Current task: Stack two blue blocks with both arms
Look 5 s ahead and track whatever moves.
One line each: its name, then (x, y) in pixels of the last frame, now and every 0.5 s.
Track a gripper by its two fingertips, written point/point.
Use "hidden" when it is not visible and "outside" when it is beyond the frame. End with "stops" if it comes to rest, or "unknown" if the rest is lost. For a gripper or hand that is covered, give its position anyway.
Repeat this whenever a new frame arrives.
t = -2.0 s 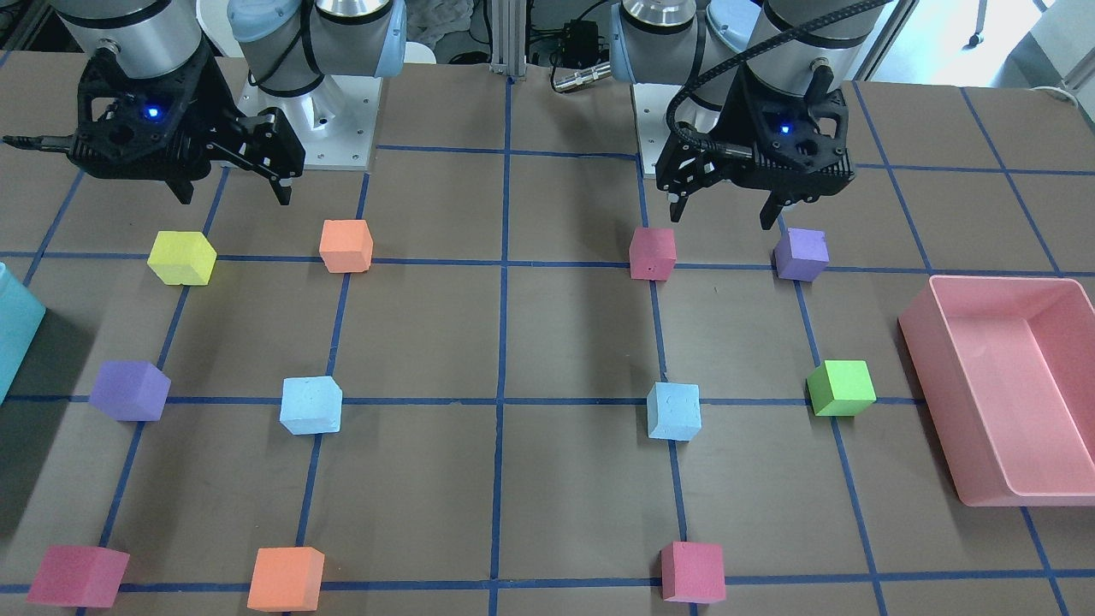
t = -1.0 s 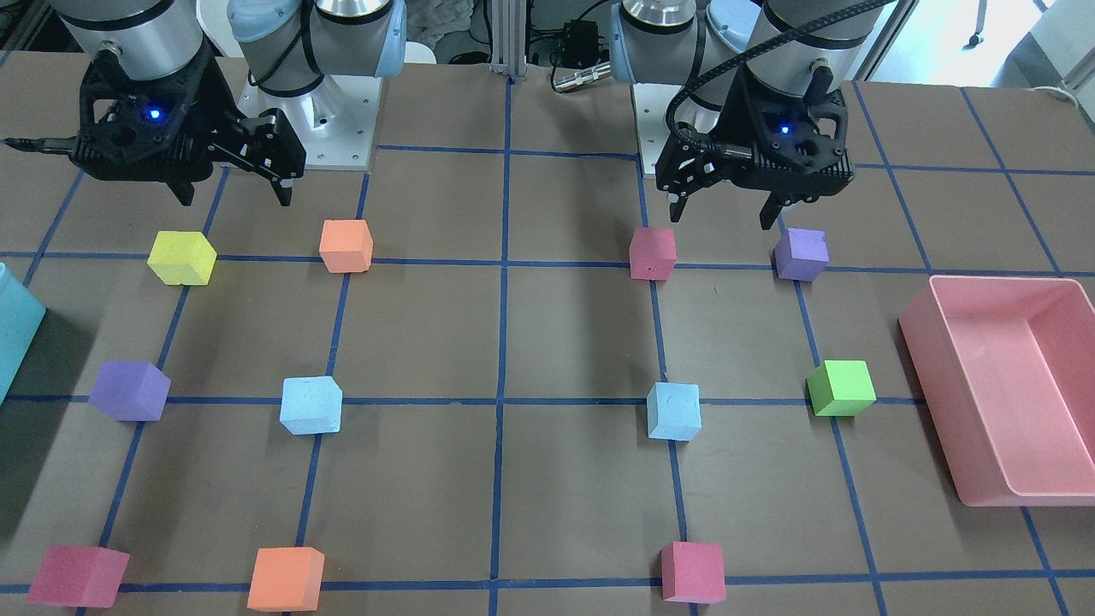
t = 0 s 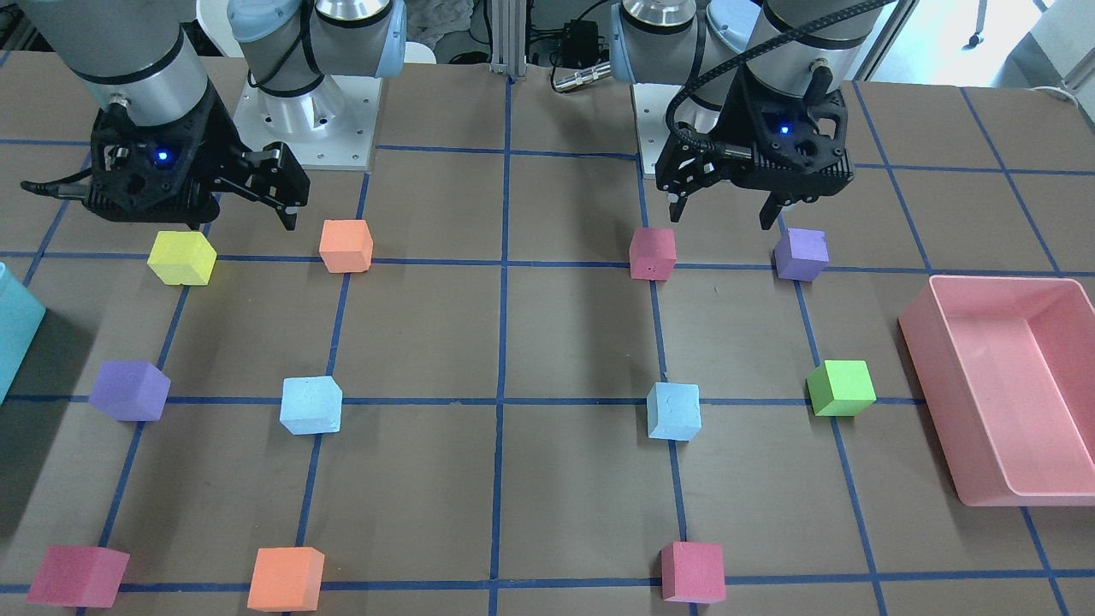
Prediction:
light blue block: (311, 406) (311, 406) (311, 406) (311, 406) (311, 406) (314, 414) (317, 426) (376, 446) (435, 466) (486, 483) (486, 483)
robot's left gripper: (757, 225)/(676, 219) (757, 225)/(676, 219) (757, 225)/(676, 219) (757, 225)/(676, 219) (757, 225)/(676, 219) (757, 225)/(676, 219) (757, 225)/(676, 219) (757, 225)/(676, 219) (757, 225)/(676, 219) (757, 225)/(676, 219) (749, 248)/(668, 241)
robot's right gripper: (290, 227)/(203, 226) (298, 336)/(215, 337) (315, 392)/(239, 400) (334, 397)/(265, 405) (339, 404)/(275, 411) (328, 407)/(288, 412) (332, 425)/(293, 427) (419, 459)/(380, 458) (486, 484)/(449, 483) (500, 483)/(463, 482) (502, 483)/(462, 482)

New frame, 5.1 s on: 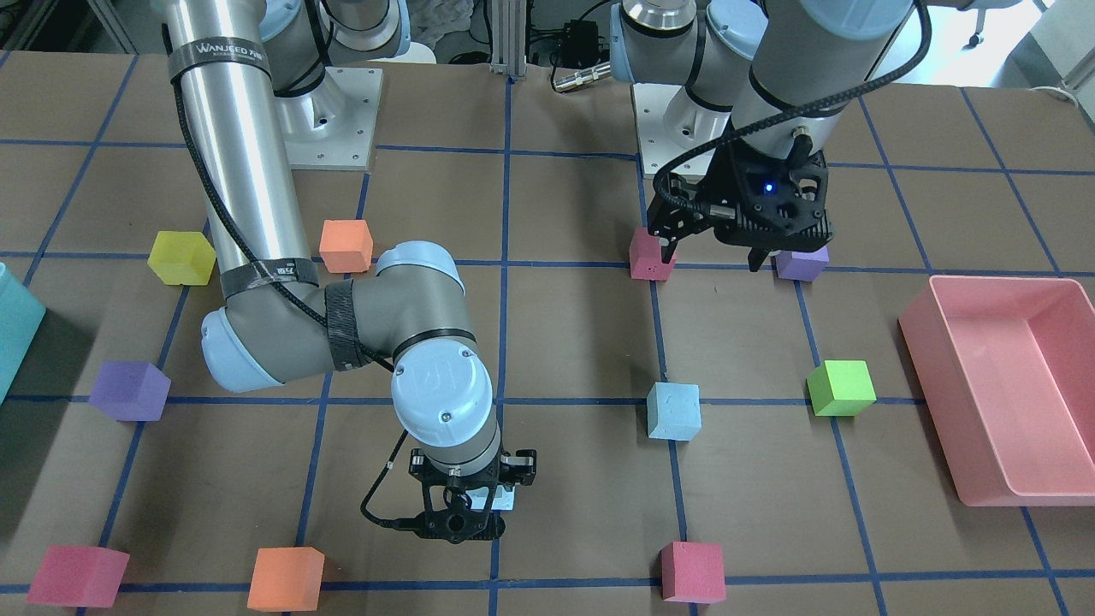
light blue block: (674, 411) (674, 411) (674, 411) (674, 411) (674, 411) (637, 438) (590, 455) (536, 463) (482, 471) stops
robot's left gripper: (746, 267)/(667, 260) (726, 354)/(654, 345) (721, 402)/(656, 394) (703, 423)/(643, 416) (688, 427)/(648, 423) (675, 446)/(640, 450) (578, 484)/(538, 486) (509, 489)/(470, 489) (506, 486)/(466, 486) (520, 482)/(451, 489) (540, 449)/(465, 458)
robot's right gripper: (505, 483)/(458, 482) (512, 484)/(443, 482) (446, 461)/(369, 456) (368, 367)/(284, 363) (333, 277)/(249, 272) (281, 251)/(194, 239) (289, 221)/(203, 212) stops

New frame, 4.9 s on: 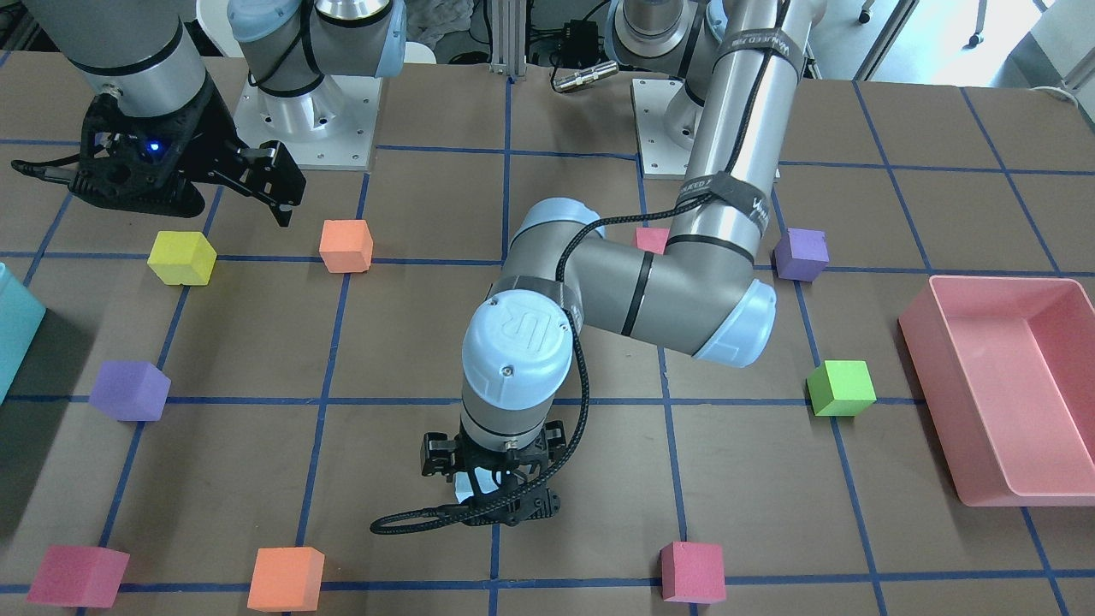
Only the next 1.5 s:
robot's left gripper: (528, 467)/(455, 475) (593, 373)/(510, 379) (660, 242)/(575, 244) (718, 222)/(637, 218)

